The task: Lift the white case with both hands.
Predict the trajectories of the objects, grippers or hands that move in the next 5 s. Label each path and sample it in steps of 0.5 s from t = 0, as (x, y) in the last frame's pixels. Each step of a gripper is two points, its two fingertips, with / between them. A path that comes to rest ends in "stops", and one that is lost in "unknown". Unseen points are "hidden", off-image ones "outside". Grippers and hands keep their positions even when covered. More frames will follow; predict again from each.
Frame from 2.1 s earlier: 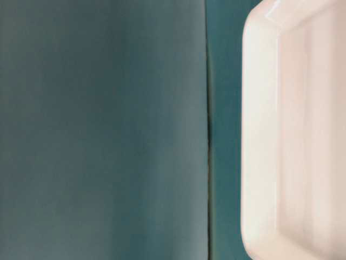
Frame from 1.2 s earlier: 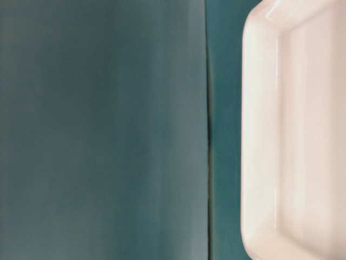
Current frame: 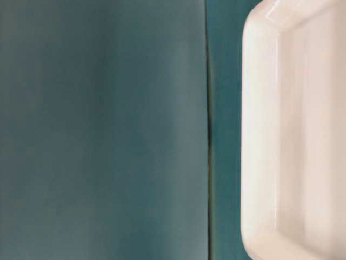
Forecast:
white plastic case: (303, 132) (303, 132) (303, 132) (303, 132) (303, 132) (303, 132) (303, 134) (302, 135) (289, 130) (242, 125) (178, 122)
left gripper: outside outside outside outside outside (270, 259)/(273, 259) outside outside (256, 257)/(257, 259) outside outside
right gripper: outside outside outside outside outside (262, 4)/(268, 0) (277, 1)/(279, 0) (286, 0)/(287, 0) outside outside outside

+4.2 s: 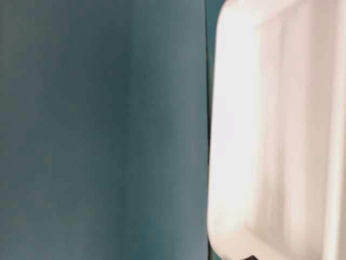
white plastic case: (282, 127) (218, 124) (155, 121) (84, 117) (17, 110) hidden hidden (63, 123) (122, 123) (206, 122) (259, 126)
left gripper: (256, 257)/(257, 259) outside outside outside outside outside outside outside (146, 257)/(148, 259) (177, 258)/(179, 259) outside

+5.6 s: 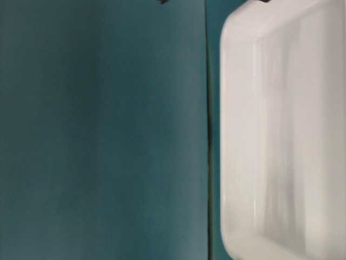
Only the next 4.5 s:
white plastic case: (289, 136) (294, 133) (298, 130) (300, 125) stops
left gripper: outside outside (287, 253)/(289, 259) (289, 252)/(291, 259) (277, 250)/(282, 259) outside outside outside outside outside
right gripper: (268, 1)/(269, 0) outside outside (276, 3)/(278, 0) (257, 3)/(263, 0) outside outside outside outside outside

